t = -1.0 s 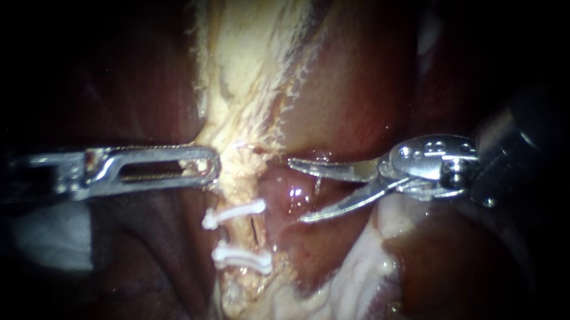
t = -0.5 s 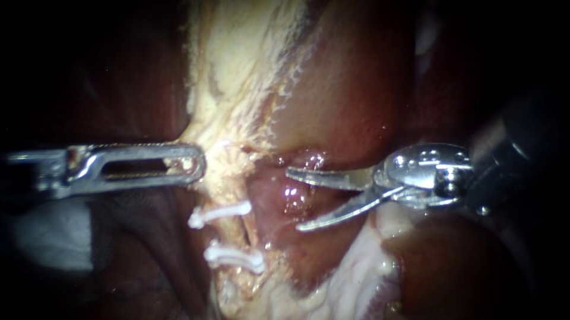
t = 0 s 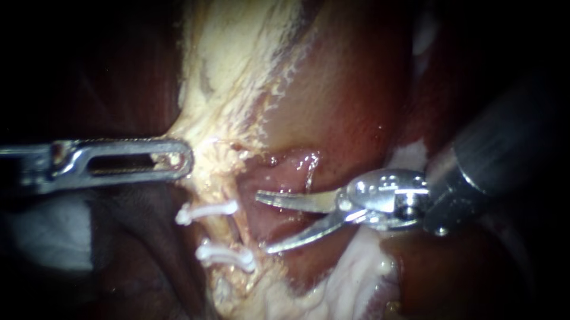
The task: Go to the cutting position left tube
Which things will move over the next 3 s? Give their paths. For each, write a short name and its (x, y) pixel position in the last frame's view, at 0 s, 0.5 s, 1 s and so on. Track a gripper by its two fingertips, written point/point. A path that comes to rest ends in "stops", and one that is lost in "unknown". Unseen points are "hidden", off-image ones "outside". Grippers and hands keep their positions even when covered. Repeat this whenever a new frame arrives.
pale tissue tube with white clips: (216, 231) (211, 232) (208, 232) (207, 233) (203, 235) stops
right gripper: (256, 196)/(265, 250) (224, 213)/(238, 265) (209, 221)/(220, 269) (195, 225)/(201, 274) (176, 232)/(183, 282) (164, 233)/(170, 280) (158, 229)/(163, 274)

